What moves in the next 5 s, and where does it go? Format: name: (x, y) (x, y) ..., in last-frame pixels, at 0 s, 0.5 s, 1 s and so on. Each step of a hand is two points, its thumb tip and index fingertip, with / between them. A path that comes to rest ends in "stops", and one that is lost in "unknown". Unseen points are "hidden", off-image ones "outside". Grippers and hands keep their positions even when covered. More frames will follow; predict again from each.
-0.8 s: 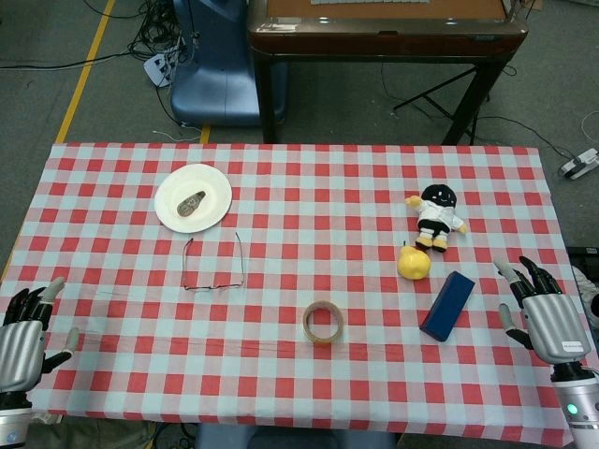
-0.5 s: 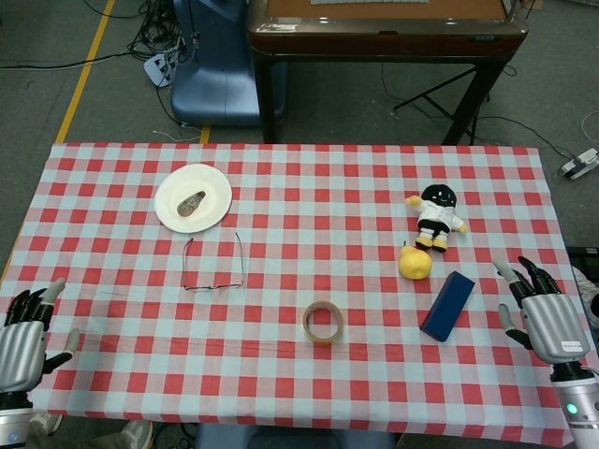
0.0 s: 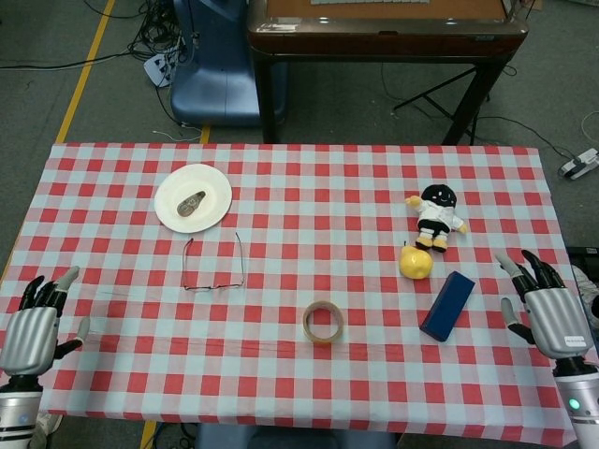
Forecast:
thin-framed eyeglasses: (213, 268) (213, 268) (213, 268) (213, 267) (205, 277) (195, 294) (195, 295) (195, 295) (203, 296) (210, 298) (211, 299)
left robot hand: (87, 318)/(77, 268) (156, 311)/(168, 267) (197, 303)/(215, 268) (204, 311)/(224, 279) (198, 320)/(219, 291) (176, 328)/(195, 297) (149, 325)/(163, 286) (142, 318)/(151, 275) (177, 322)/(189, 282) (203, 332)/(222, 296) (198, 330)/(215, 293)

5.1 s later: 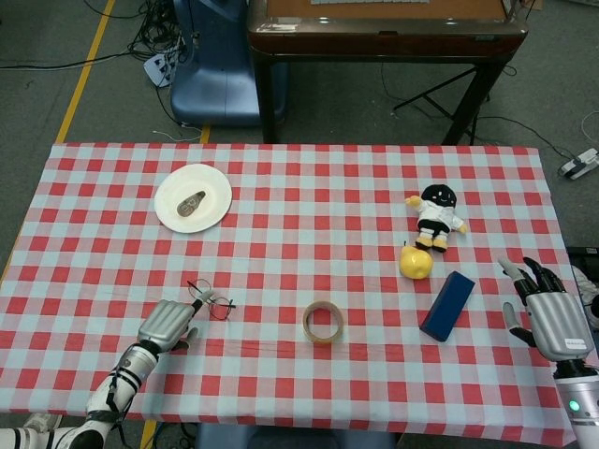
left robot hand: (197, 329)/(212, 292) (196, 332)/(211, 295) (197, 325)/(212, 286) (203, 328)/(221, 287) (215, 343)/(239, 303) (226, 355)/(253, 318) (212, 342)/(234, 305) (203, 329)/(217, 293) (194, 326)/(209, 289) (187, 334)/(204, 298) (188, 335)/(204, 297)

